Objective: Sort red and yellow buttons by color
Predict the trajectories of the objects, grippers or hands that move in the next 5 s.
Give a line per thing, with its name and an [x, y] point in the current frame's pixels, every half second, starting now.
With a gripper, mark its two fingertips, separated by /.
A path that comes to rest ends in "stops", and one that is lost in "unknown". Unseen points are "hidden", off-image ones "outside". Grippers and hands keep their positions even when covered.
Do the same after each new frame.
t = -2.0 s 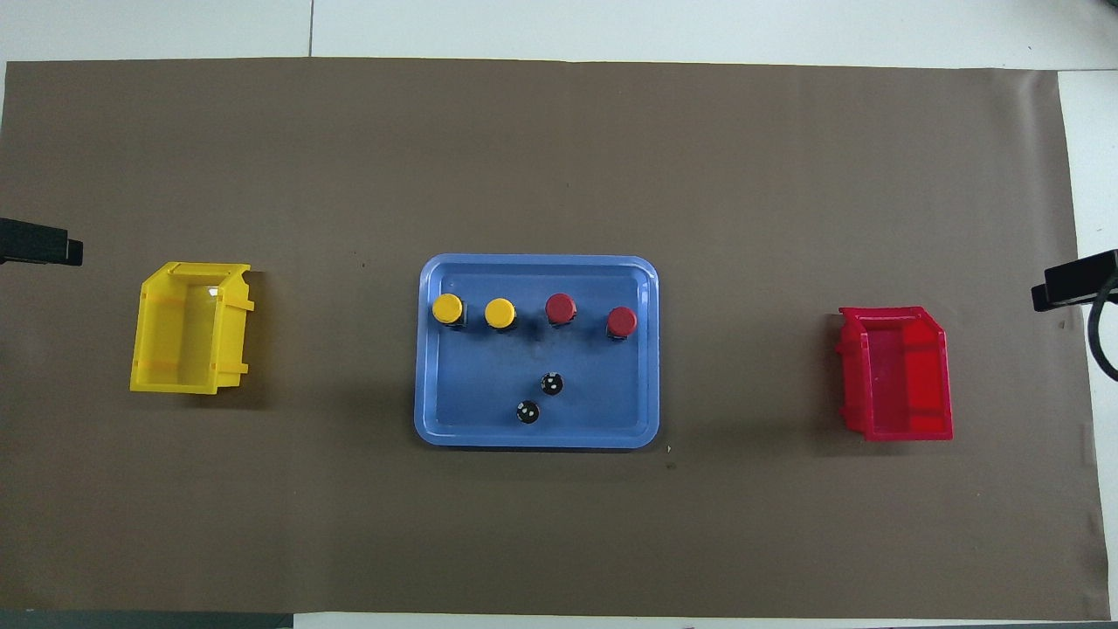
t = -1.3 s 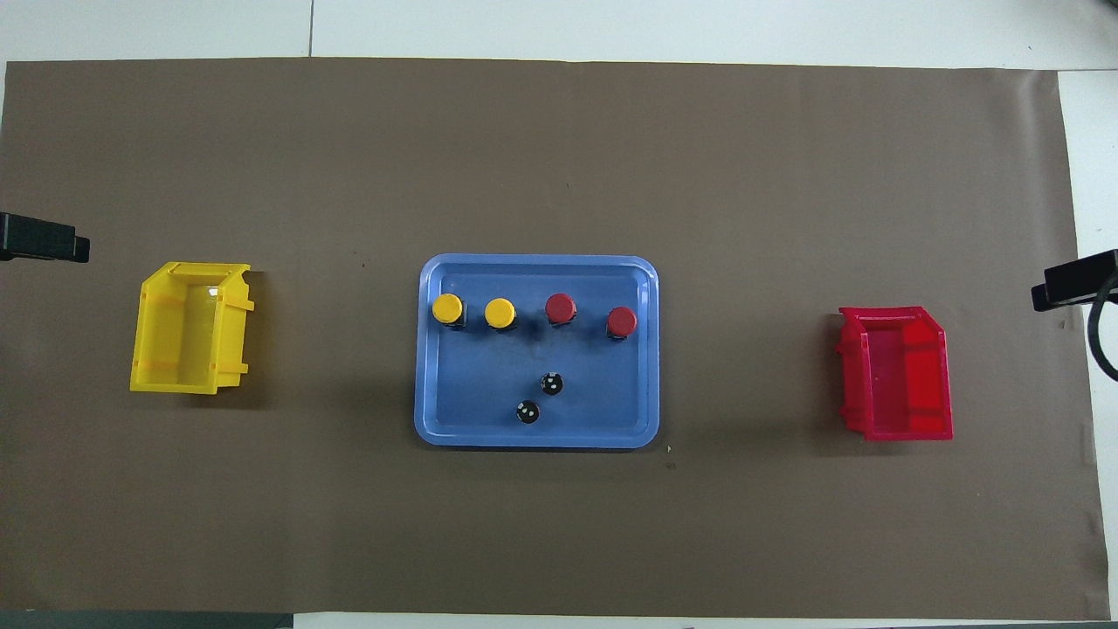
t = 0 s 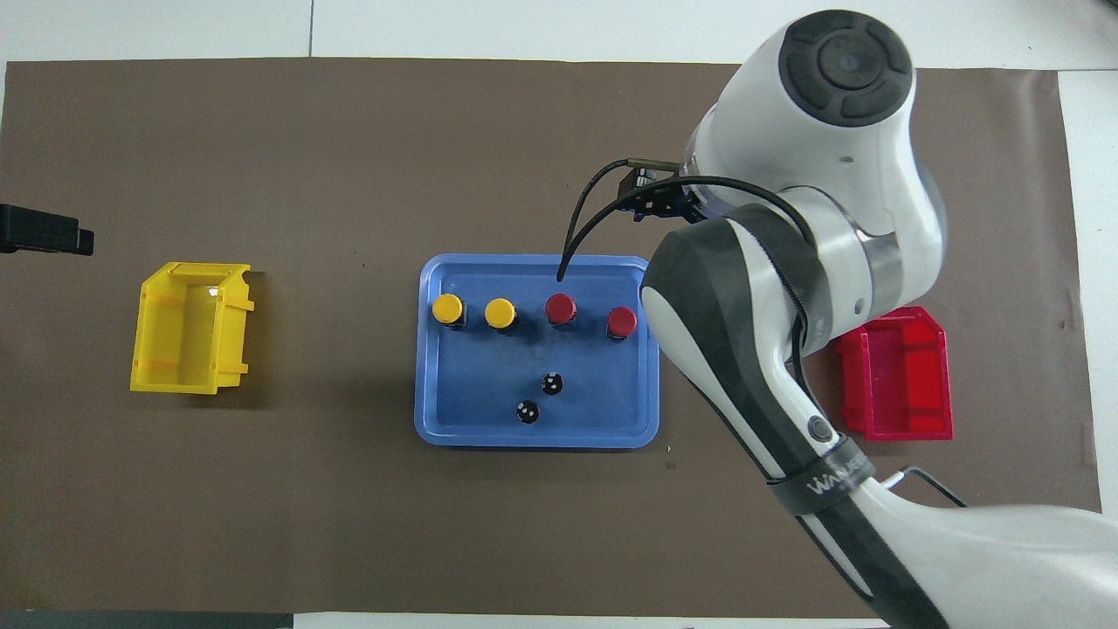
red button: [620, 323] [620, 323] [620, 323] [620, 323] [620, 323] [649, 310] [817, 316] [913, 372] [907, 389] [897, 394] [896, 395]
yellow button: [447, 309] [447, 309] [447, 309] [447, 309] [447, 309] [447, 309] [447, 309] [447, 309] [447, 309] [402, 300] [271, 283]
robot's left gripper: [80, 241]/outside [93, 231]/outside [96, 234]/[2, 231] [200, 242]/[108, 236] [394, 266]/[318, 262] [455, 273]/[388, 283] [459, 296]/[403, 304] [472, 303]/[422, 311] [464, 305]/[431, 310] [438, 295]/[408, 299] [255, 267]/[222, 270]
robot's right gripper: [717, 226]/[640, 213] [654, 282]/[587, 271] [657, 310]/[595, 304] [652, 317]/[602, 313] [640, 317]/[606, 315] [655, 305]/[626, 304] [864, 303]/[829, 305] [954, 364]/[922, 366] [935, 380]/[905, 383] [915, 386]/[887, 389] [929, 386]/[882, 391]

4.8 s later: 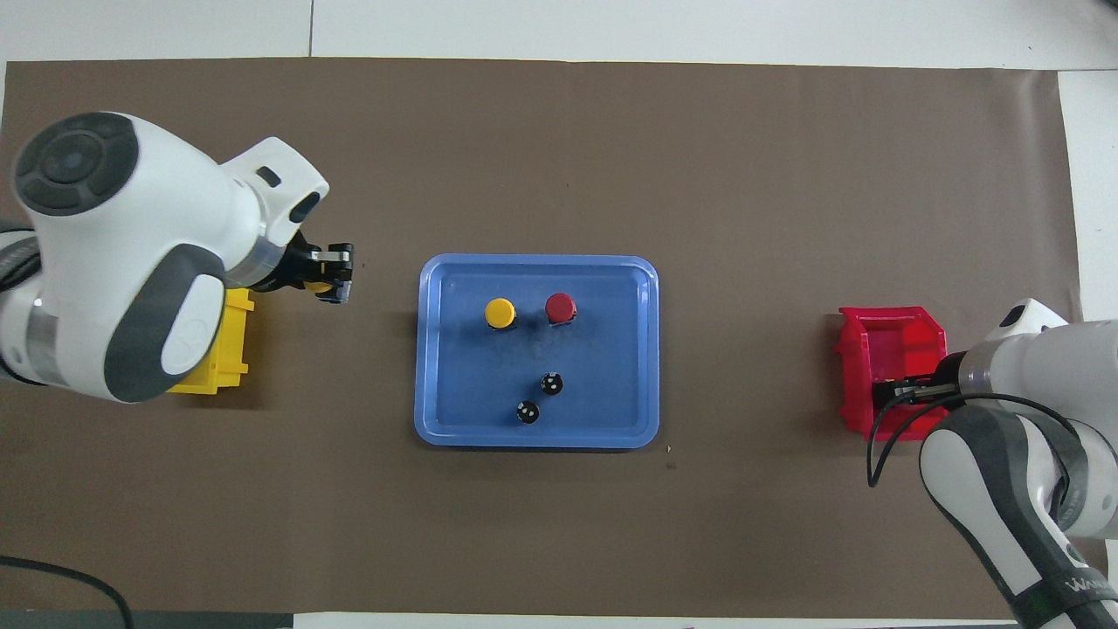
red button: [561, 309] [561, 309] [561, 309] [561, 309] [561, 309] hidden hidden hidden hidden [898, 301] [933, 333]
yellow button: [325, 285] [187, 282] [176, 315] [183, 334] [185, 342] [185, 342] [185, 342] [185, 342] hidden hidden [185, 342]
robot's left gripper: [326, 274]/[293, 277] [187, 269]/[155, 275] [177, 303]/[147, 309] [193, 324]/[165, 330] [191, 334]/[162, 340] [191, 333]/[162, 339] [194, 323]/[149, 331] [230, 296]/[177, 304] [366, 299]/[303, 309] [496, 300]/[435, 309] [521, 296]/[464, 301]
robot's right gripper: [924, 386]/[881, 391] [954, 356]/[903, 363] [811, 268]/[754, 271] [617, 267]/[569, 266] [572, 282]/[528, 280] [573, 289]/[530, 288] [574, 304]/[532, 305] [575, 315]/[541, 315] [624, 283]/[599, 283] [898, 295]/[869, 299] [959, 331]/[934, 334]

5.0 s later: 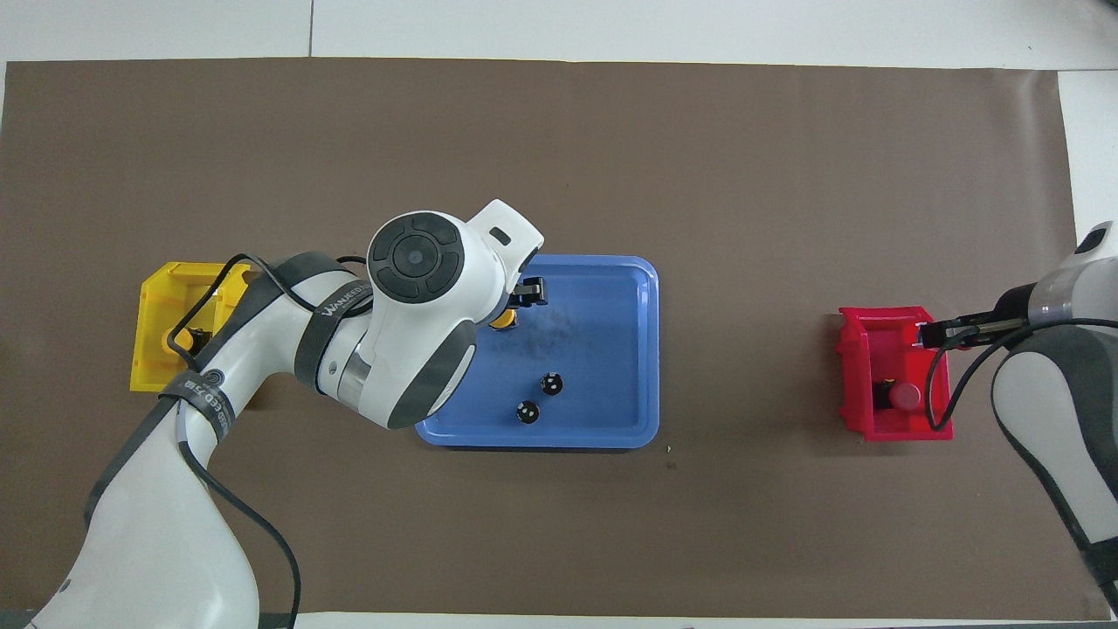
red button: [935, 334] [910, 341] [900, 346] stops
yellow button: [500, 314] hidden [484, 302] [354, 263] [196, 249] [168, 275] [183, 291] stops
robot's left gripper: [521, 296]/[464, 301] [522, 303]/[473, 307] [513, 305]/[484, 308] [378, 247]/[346, 251] [179, 233]/[147, 233] [171, 267]/[141, 266] [187, 287]/[157, 286] [202, 292]/[174, 291] [205, 288]/[168, 286] [194, 281]/[152, 279] [162, 263]/[88, 258]
robot's right gripper: [956, 332]/[931, 335] [915, 337]/[892, 340] [903, 342]/[880, 346] [908, 344]/[881, 349] [922, 341]/[876, 348] [961, 314]/[909, 323] [1061, 289]/[978, 301] outside/[1049, 291] outside/[1061, 302] stops

